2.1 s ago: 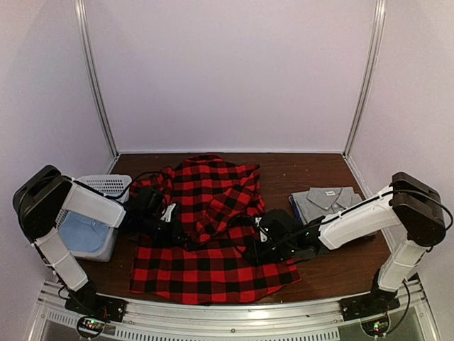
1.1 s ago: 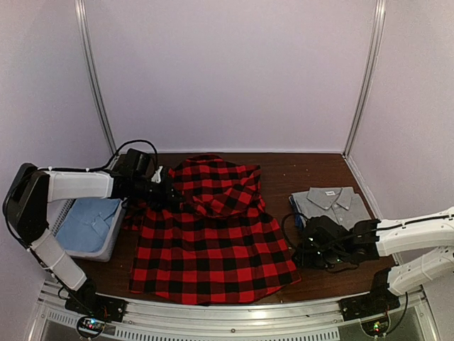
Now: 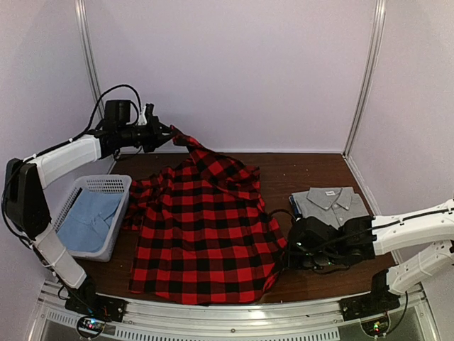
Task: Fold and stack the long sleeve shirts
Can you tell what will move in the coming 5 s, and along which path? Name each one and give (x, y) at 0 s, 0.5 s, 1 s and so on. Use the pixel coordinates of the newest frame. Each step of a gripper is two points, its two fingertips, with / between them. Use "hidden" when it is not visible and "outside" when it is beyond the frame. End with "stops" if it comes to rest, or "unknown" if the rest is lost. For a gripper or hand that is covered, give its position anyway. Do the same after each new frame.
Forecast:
red and black plaid shirt: (203, 231) (194, 227) (190, 227) (190, 226) (188, 224) (188, 227) (189, 231) stops
left gripper: (176, 130)/(175, 134) (148, 134)/(146, 136) (134, 133)/(133, 136) (131, 127)/(129, 130) (126, 123)/(125, 126) (123, 136)/(122, 139) (127, 152)/(126, 156) (133, 166)/(132, 169) (147, 172)/(146, 175) (161, 180)/(160, 184) (161, 185)/(160, 188)
right gripper: (283, 262)/(284, 266) (252, 269)/(254, 273) (237, 272)/(239, 276) (227, 276)/(230, 280) (218, 279)/(221, 283) (215, 280)/(218, 284) (222, 281)/(226, 287) (238, 282)/(244, 290) (234, 280)/(243, 289) (187, 205)/(194, 220) (163, 208)/(172, 222)

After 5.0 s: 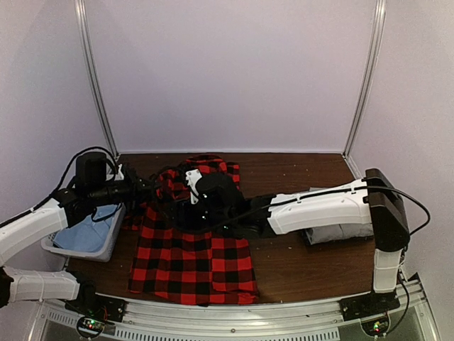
left gripper: (161, 185)/(160, 188) (162, 184)/(161, 187) (163, 184)/(162, 188) (166, 172)/(161, 184) (170, 158)/(163, 172) (171, 162)/(166, 177) (178, 164)/(171, 175) (180, 170)/(172, 178) (179, 175)/(173, 183) (184, 179)/(177, 188) (185, 181)/(179, 189)
right gripper: (163, 208)/(172, 222) (161, 207)/(169, 220) (163, 204)/(170, 216) (171, 211)/(176, 219) (184, 206)/(188, 211) (193, 199)/(196, 204) (204, 200)/(207, 204) (222, 223)/(224, 227) (231, 242)/(233, 247) (234, 252)/(237, 257) (233, 251)/(239, 259)

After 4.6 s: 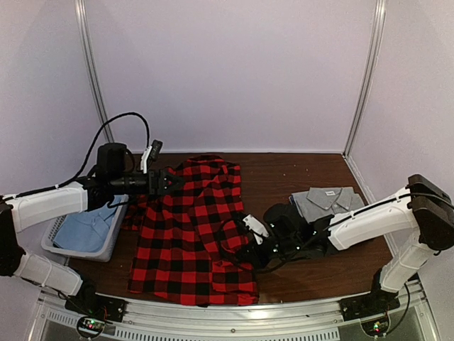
left gripper: (184, 180)/(178, 188) (186, 181)/(179, 189) (187, 182)/(180, 189) (189, 184)/(182, 192) (194, 187)/(189, 196) (200, 188)/(197, 197) (202, 197)/(197, 205) (204, 197)/(198, 205) (204, 189)/(199, 197) (204, 180)/(199, 188) (193, 164)/(188, 173)
right gripper: (235, 254)/(238, 259) (233, 251)/(239, 259) (231, 248)/(241, 259) (223, 249)/(235, 260) (212, 243)/(223, 253) (207, 189)/(212, 199) (209, 183)/(215, 191) (214, 175)/(220, 183) (222, 166)/(229, 174) (230, 156)/(237, 165) (239, 169)/(247, 176)

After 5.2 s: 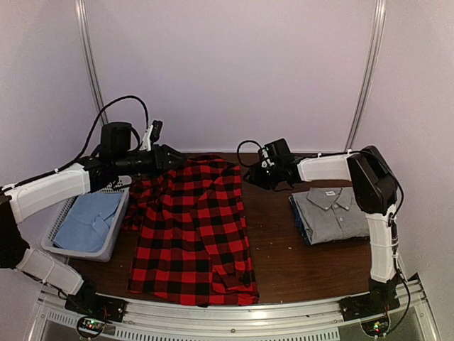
red and black plaid shirt: (192, 234) (192, 234) (192, 234) (192, 234) (209, 224) (225, 214) (228, 212) stops
left gripper: (187, 156)/(182, 166) (182, 164)/(175, 173) (180, 167)/(173, 176) (180, 170)/(174, 179) (182, 180)/(176, 188) (180, 190)/(174, 198) (165, 201)/(157, 211) (161, 208)/(151, 216) (162, 210)/(148, 215) (161, 209)/(147, 214) (161, 208)/(147, 212)
right gripper: (243, 177)/(250, 183) (240, 190)/(247, 197) (237, 193)/(243, 200) (237, 195)/(241, 199) (255, 187)/(258, 191) (272, 180)/(275, 184) (271, 174)/(276, 181) (250, 177)/(256, 186) (243, 184)/(250, 194) (238, 186)/(246, 196) (235, 186)/(243, 196)

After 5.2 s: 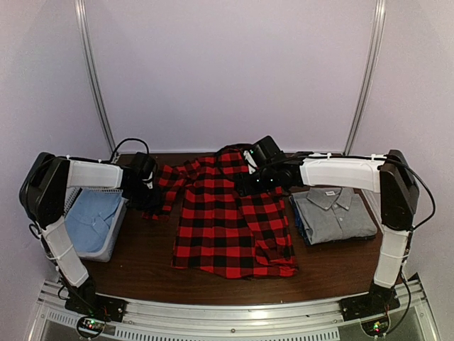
left gripper: (160, 207)/(147, 211) (160, 210)/(148, 213) (161, 210)/(149, 213) (159, 208)/(153, 211) (158, 199)/(154, 202) (158, 186)/(155, 189) (160, 183)/(157, 186) (160, 182)/(157, 186) (160, 181)/(157, 185) (161, 176)/(155, 182) (153, 155)/(145, 163)
right gripper: (234, 186)/(242, 196) (233, 189)/(240, 199) (231, 192)/(238, 202) (229, 193)/(237, 203) (215, 196)/(224, 208) (181, 210)/(193, 222) (154, 225)/(168, 233) (152, 214)/(165, 217) (159, 194)/(172, 198) (162, 186)/(170, 190) (162, 177)/(167, 181)

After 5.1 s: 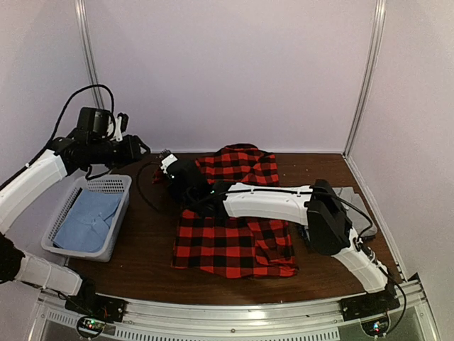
red and black plaid shirt: (229, 211) (230, 209) (231, 207) (232, 206) (231, 206) (230, 207) (233, 207) (243, 204) (245, 207) (247, 210) (248, 211)
left gripper: (150, 149)/(142, 158) (160, 198)/(151, 205) (171, 246)/(162, 251) (175, 262)/(168, 267) (172, 262)/(168, 267) (168, 259)/(166, 263) (176, 244)/(174, 248) (213, 243)/(210, 247) (221, 249)/(218, 252) (230, 255)/(227, 258) (235, 258)/(231, 261)
right gripper: (162, 175)/(167, 178) (196, 144)/(198, 149) (216, 133)/(217, 138) (222, 130)/(222, 135) (225, 126)/(226, 131) (230, 124)/(231, 129) (250, 117)/(251, 122) (282, 111)/(283, 116) (288, 121)/(289, 126) (294, 131)/(295, 136) (298, 136)/(299, 141)

